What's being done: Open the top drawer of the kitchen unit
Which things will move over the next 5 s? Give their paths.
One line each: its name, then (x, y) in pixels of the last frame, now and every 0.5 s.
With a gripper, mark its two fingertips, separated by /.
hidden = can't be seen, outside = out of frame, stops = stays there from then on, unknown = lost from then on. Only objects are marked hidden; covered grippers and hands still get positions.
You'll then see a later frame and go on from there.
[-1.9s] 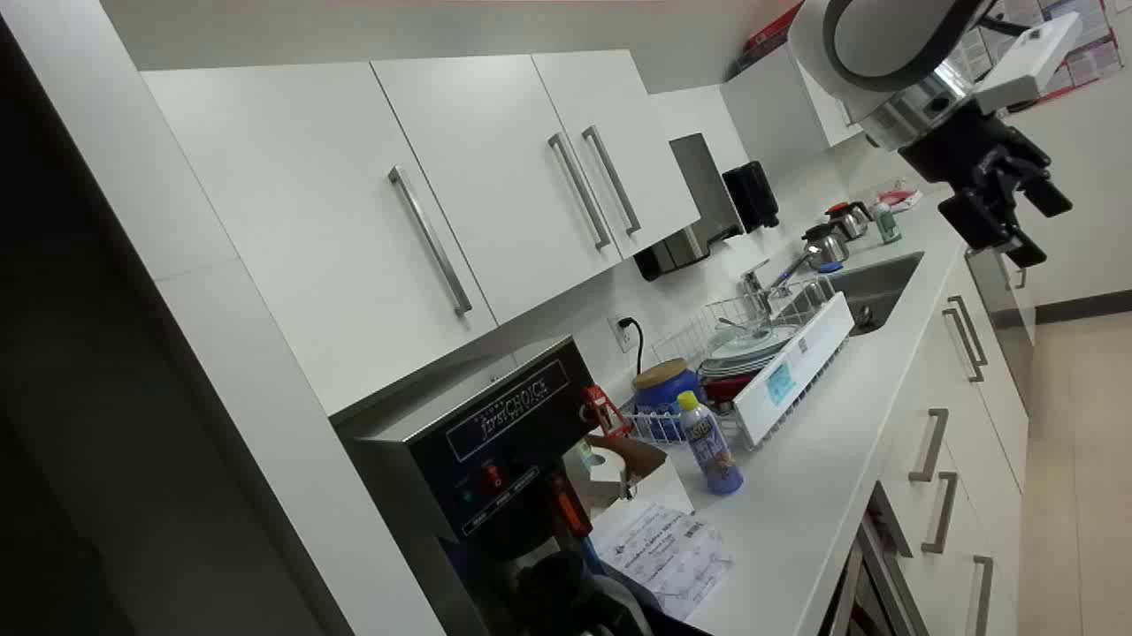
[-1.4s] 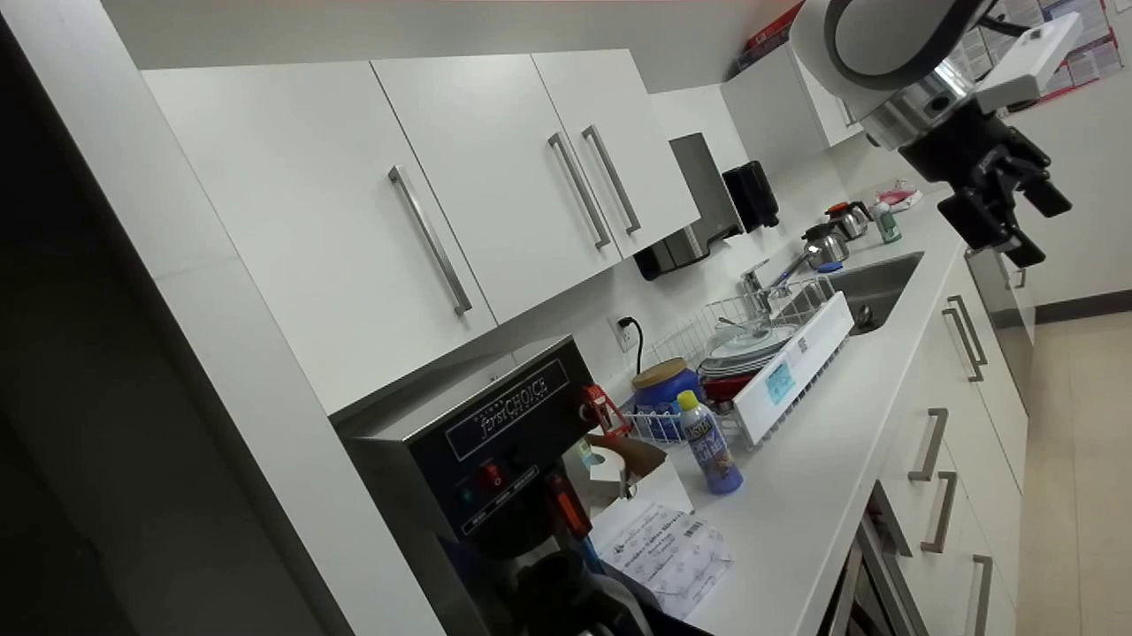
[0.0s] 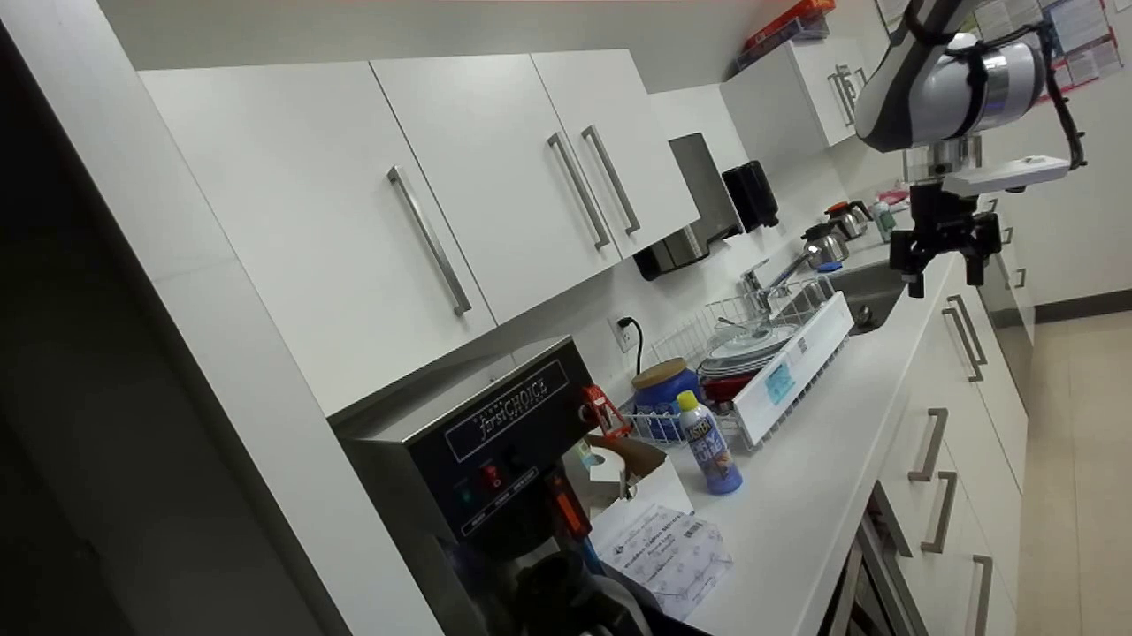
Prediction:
gripper: (970, 285)/(918, 297) (962, 294)/(906, 298) (971, 311)/(915, 299) (976, 326)/(921, 312) (979, 338)/(925, 318) (997, 376)/(950, 348) (1013, 427)/(965, 396) (1011, 420)/(965, 390) (993, 430)/(960, 392) (1000, 445)/(970, 406) (983, 452)/(956, 414)

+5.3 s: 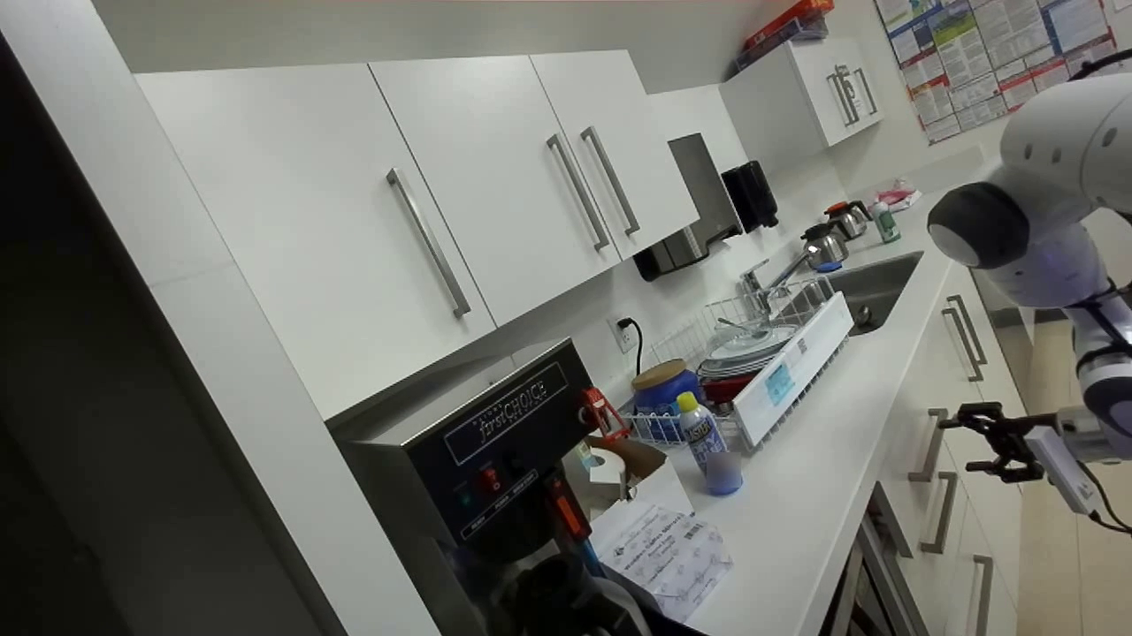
white drawer with metal handle: (914, 445) (914, 445) (913, 445) (907, 445) (911, 447) (929, 451) (960, 456) (981, 458) (991, 459) (1001, 461) (1005, 461)
gripper: (967, 466)/(941, 429) (954, 474)/(929, 438) (937, 469)/(918, 439) (914, 449)/(909, 440) (918, 445)/(916, 439) (957, 445)/(955, 438) (1016, 444)/(1014, 437) (1090, 444)/(1088, 436) (1108, 444)/(1106, 436) outside outside

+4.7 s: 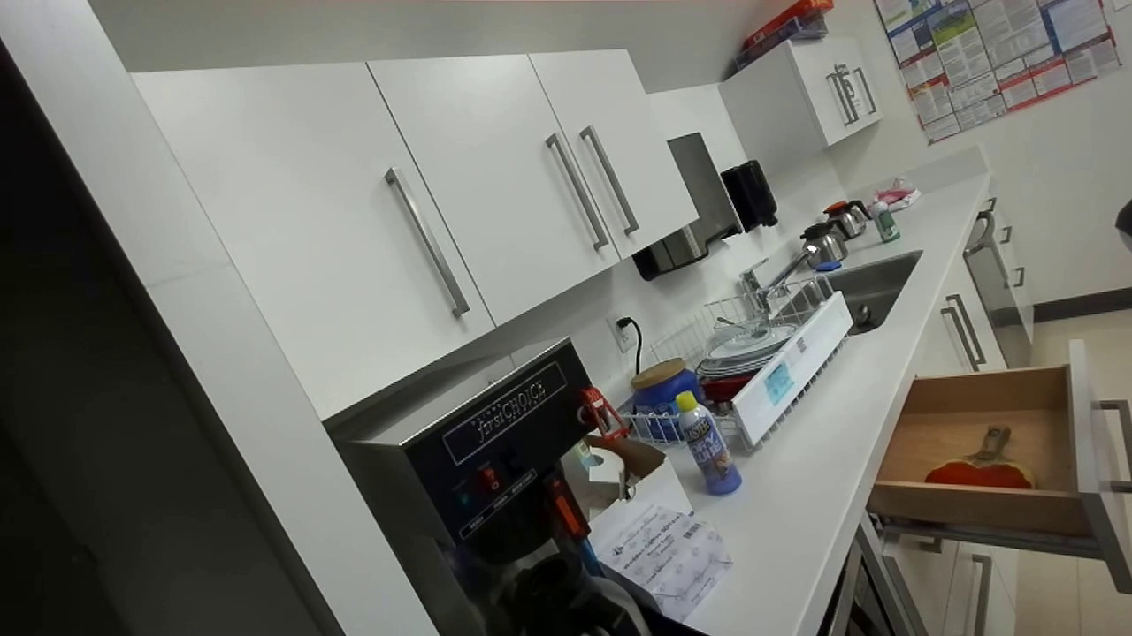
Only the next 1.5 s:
gripper: outside outside outside/(1122, 304) (1096, 345)/(1041, 314)

